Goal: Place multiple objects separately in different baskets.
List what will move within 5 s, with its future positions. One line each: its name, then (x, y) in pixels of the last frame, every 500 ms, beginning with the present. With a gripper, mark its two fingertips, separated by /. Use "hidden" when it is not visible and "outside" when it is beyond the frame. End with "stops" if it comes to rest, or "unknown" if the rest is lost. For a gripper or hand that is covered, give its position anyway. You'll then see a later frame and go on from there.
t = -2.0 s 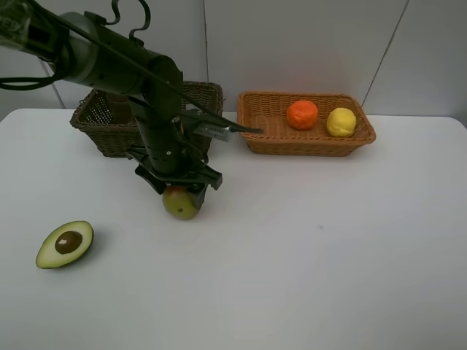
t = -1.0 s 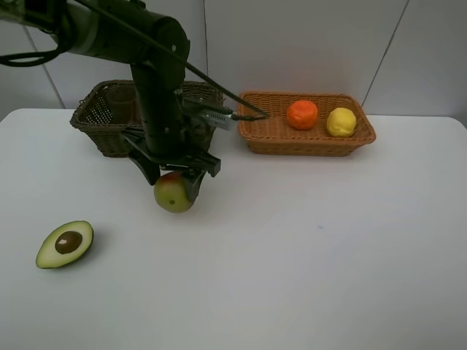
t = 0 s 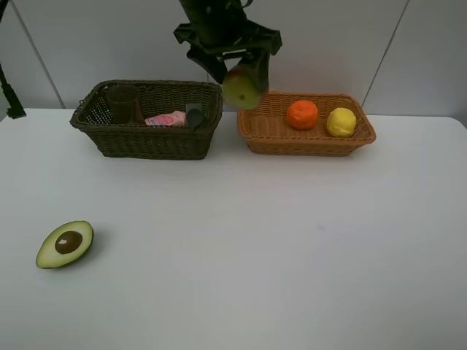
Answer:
green and red mango: (243, 87) (267, 88) (270, 100) (272, 106) (275, 113) (281, 122) stops
black robot gripper: (223, 83)/(261, 93) (252, 87)/(280, 94) (258, 100)/(281, 107) (260, 107)/(282, 114) (261, 111)/(282, 119) (261, 112)/(282, 122) (248, 97)/(267, 110) (234, 81)/(252, 98) (200, 69)/(217, 86) (122, 106)/(142, 121) (93, 142)/(115, 156)

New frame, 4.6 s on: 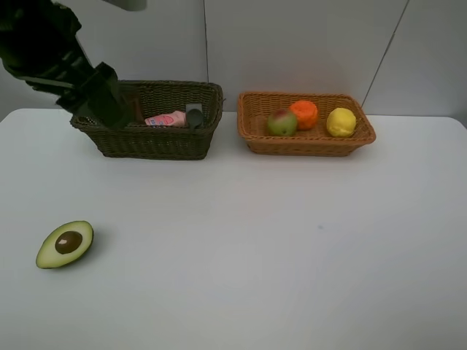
black robot gripper: (100, 117)/(120, 131) (90, 152)/(113, 165) (80, 187)/(105, 200) (71, 203)/(97, 214) (64, 212)/(90, 221) (57, 222)/(91, 234) (53, 229)/(97, 249) (51, 232)/(99, 254) (53, 233)/(98, 253) (56, 236)/(95, 252) (56, 233)/(95, 249)

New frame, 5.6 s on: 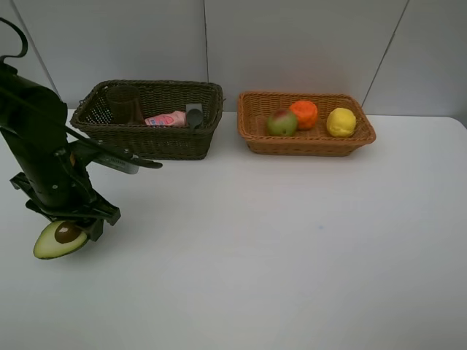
avocado half: (63, 236) (116, 170) (204, 108) (256, 92) (273, 99) (272, 111) (268, 113) (262, 119) (260, 125) stops
black robot gripper: (53, 223)/(94, 241) (106, 158)/(147, 176) (193, 96)/(231, 113) (245, 82)/(278, 95) (261, 93)/(289, 103) (262, 105)/(288, 114) (260, 104)/(288, 115) (258, 104)/(287, 115) (257, 98)/(286, 110) (243, 78)/(273, 93) (209, 51)/(244, 72)

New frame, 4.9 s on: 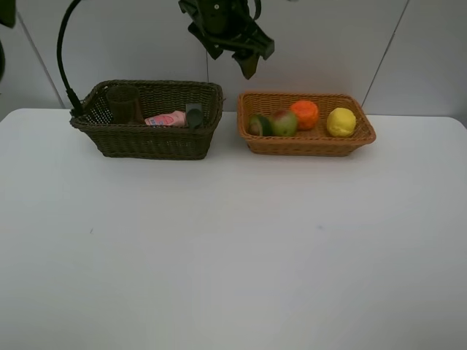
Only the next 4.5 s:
black robot gripper: (215, 59)/(248, 79) (169, 23)/(208, 45) (48, 89)/(85, 107) outside outside outside outside outside outside outside

